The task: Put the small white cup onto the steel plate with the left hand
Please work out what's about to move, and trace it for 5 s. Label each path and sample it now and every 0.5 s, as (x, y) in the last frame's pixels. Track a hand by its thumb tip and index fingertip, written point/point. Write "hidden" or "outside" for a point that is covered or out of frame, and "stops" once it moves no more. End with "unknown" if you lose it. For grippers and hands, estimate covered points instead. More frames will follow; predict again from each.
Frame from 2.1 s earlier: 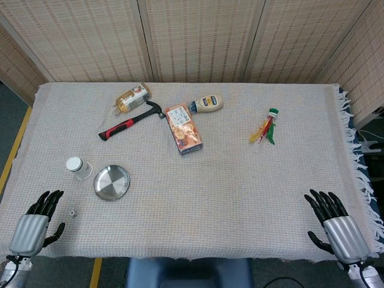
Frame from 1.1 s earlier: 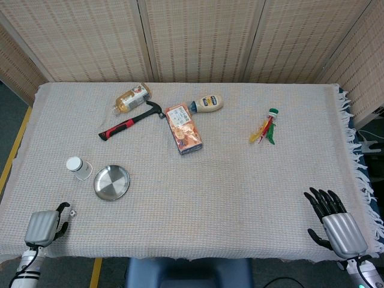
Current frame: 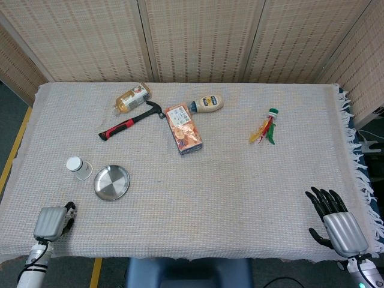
small white die: (73, 213) (73, 213) (74, 212) (80, 204) (107, 184) stops
small white cup: (79, 168) (79, 168) (79, 168) (79, 168) (79, 168) (79, 168) (79, 168) (79, 168) (80, 168) (81, 168) (87, 170)
left robot hand: (73, 218)/(74, 208) (73, 218)/(75, 209) (75, 216)/(76, 208) (81, 209)/(81, 199) (106, 190)/(108, 176) (106, 189)/(113, 163) (78, 176)/(77, 146) (77, 173)/(77, 150) (79, 172)/(80, 155) (79, 172)/(80, 155) (82, 175)/(84, 158)

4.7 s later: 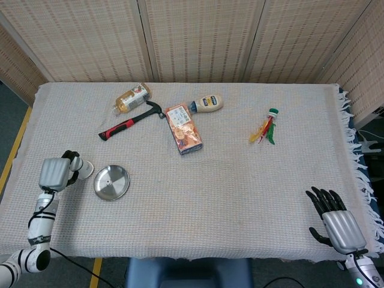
small white cup: (81, 167) (92, 172) (106, 178) (99, 177) (104, 181) (99, 177) (94, 173) stops
round steel plate: (112, 182) (112, 182) (112, 182) (108, 182) (107, 181) (104, 179) (100, 178) (100, 179) (99, 179) (99, 178) (100, 181)
left robot hand: (77, 172)/(79, 155) (86, 177)/(88, 160) (100, 183)/(103, 166) (95, 182)/(97, 165) (102, 187)/(105, 170) (95, 182)/(98, 165) (91, 178)/(93, 161) (94, 181)/(96, 164) stops

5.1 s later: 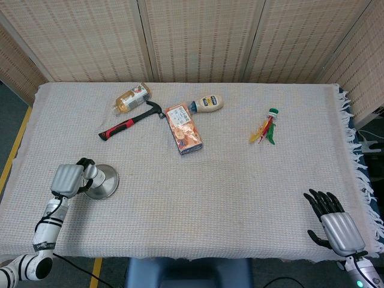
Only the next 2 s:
small white cup: (94, 175) (92, 173) (73, 179) (62, 182) (64, 181)
left robot hand: (92, 179)/(94, 163) (89, 179)/(92, 161) (71, 184)/(72, 167) (62, 188)/(62, 166) (65, 190)/(64, 160)

